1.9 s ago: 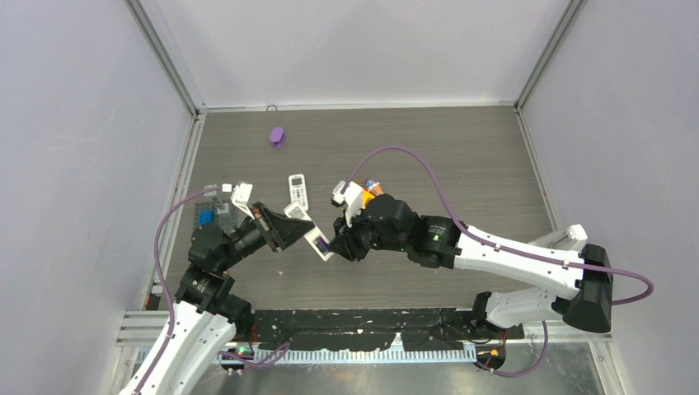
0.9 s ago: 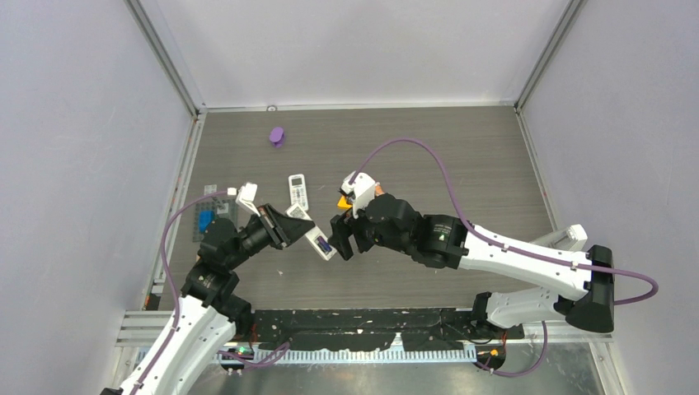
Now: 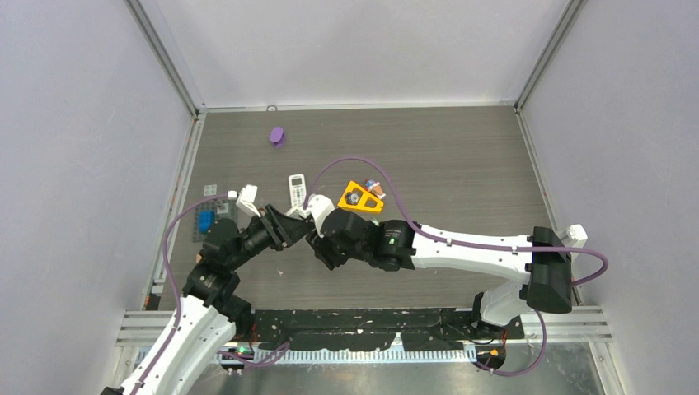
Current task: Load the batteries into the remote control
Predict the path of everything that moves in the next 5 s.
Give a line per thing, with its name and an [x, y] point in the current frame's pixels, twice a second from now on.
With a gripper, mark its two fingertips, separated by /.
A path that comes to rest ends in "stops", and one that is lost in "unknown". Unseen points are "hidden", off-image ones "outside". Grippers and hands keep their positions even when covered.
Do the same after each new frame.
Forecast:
slim white remote control: [310, 232] [318, 245] hidden [324, 260] stops
robot's left gripper: [308, 225]/[314, 223] [272, 238]/[292, 221] [242, 242]/[260, 221] [238, 237]/[259, 216] [264, 223]/[287, 208] [275, 220]/[298, 207] [276, 219]/[298, 207] [278, 218]/[300, 206] [280, 219]/[302, 208] [299, 231]/[318, 223] [281, 242]/[301, 228]
robot's right gripper: [318, 254]/[327, 243] [331, 265]/[340, 253] [333, 277]/[340, 265] [331, 277]/[347, 256] [370, 228]/[394, 212] [400, 236]/[426, 224] [399, 243]/[420, 237] [396, 252]/[414, 246] [400, 251]/[407, 249] [383, 262]/[389, 257] [353, 278]/[358, 271]

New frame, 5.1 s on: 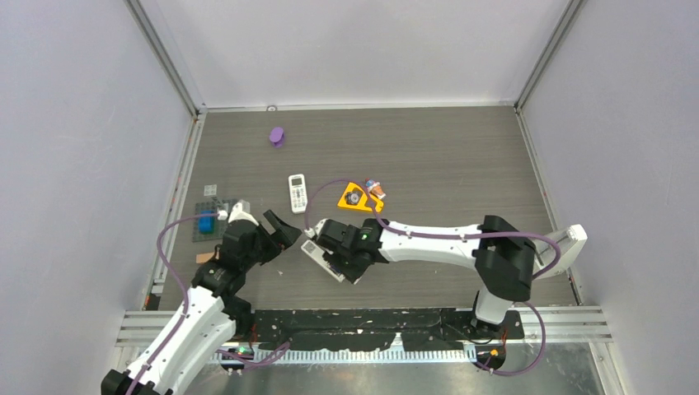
white battery cover: [351, 275] [346, 274] [342, 273] [338, 273] stops
robot's left gripper: [278, 244]/[298, 230] [258, 245]/[274, 229] [253, 247]/[268, 231] [253, 248]/[269, 232] [254, 249]/[269, 233] [261, 250]/[279, 233] [281, 250]/[302, 239] [287, 246]/[309, 237] [287, 243]/[309, 235] [287, 241]/[308, 234] [290, 238]/[310, 233]
robot's right gripper: [349, 277]/[354, 271] [342, 279]/[347, 272] [340, 276]/[344, 269] [337, 275]/[343, 267] [334, 274]/[342, 263] [338, 262]/[358, 246] [355, 253]/[375, 255] [339, 266]/[353, 273] [338, 274]/[353, 282] stops

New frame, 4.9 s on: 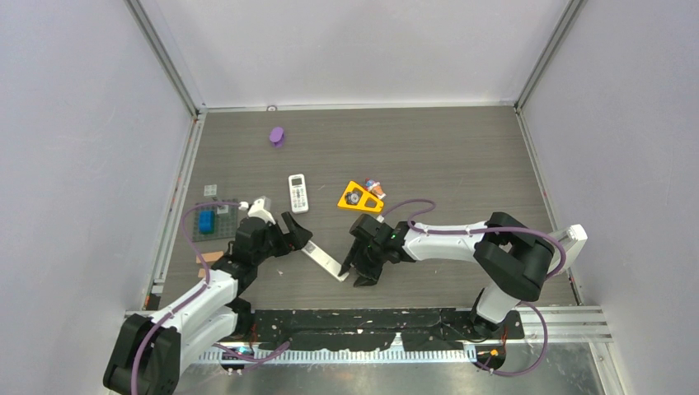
robot's left gripper: [288, 238]/[309, 232] [293, 239]/[312, 234] [297, 238]/[313, 234] [306, 238]/[311, 237] [303, 244]/[310, 242] [307, 238]/[308, 238] [308, 237]/[310, 237] [300, 221]/[310, 219] [265, 221]/[290, 214] [253, 231]/[283, 220] [256, 232]/[285, 222]
robot's right gripper: [341, 274]/[355, 283] [342, 274]/[349, 279] [342, 274]/[347, 277] [342, 274]/[347, 277] [342, 273]/[347, 276] [342, 274]/[346, 277] [340, 275]/[344, 277] [338, 254]/[353, 259] [330, 264]/[351, 247] [335, 278]/[351, 256] [333, 273]/[341, 263]

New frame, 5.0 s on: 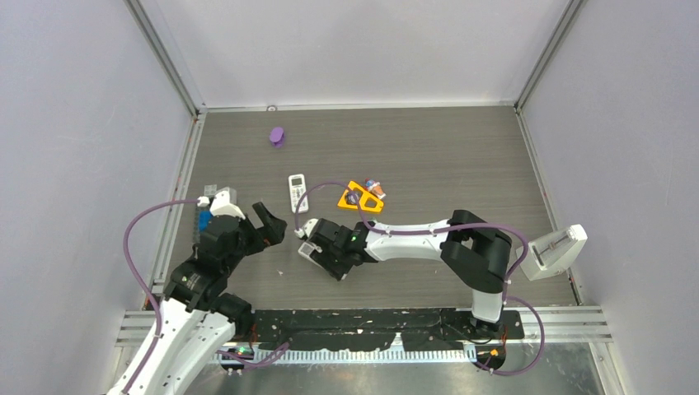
slim white remote control: [322, 261] [314, 230] [307, 204] [307, 208] [305, 215] [293, 204] [284, 204] [276, 206] stops
white battery cover: [334, 271] [323, 245] [315, 224] [314, 228] [312, 234] [302, 222] hidden hidden hidden hidden hidden
robot's left gripper: [255, 232]/[284, 221] [270, 230]/[295, 223] [291, 212]/[305, 214] [290, 205]/[297, 217] [302, 203]/[307, 207] [309, 203]/[310, 204] [279, 192]/[290, 187] [269, 202]/[280, 198] [266, 207]/[284, 201] [258, 207]/[289, 196] [244, 202]/[278, 197]
robot's right gripper: [334, 273]/[341, 263] [324, 253]/[333, 249] [310, 226]/[312, 227] [311, 227]/[312, 229] [309, 235]/[310, 236] [307, 234]/[310, 235] [330, 221]/[348, 223] [347, 221]/[370, 220] [352, 222]/[375, 222] [368, 217]/[394, 217] [425, 181]/[459, 185]

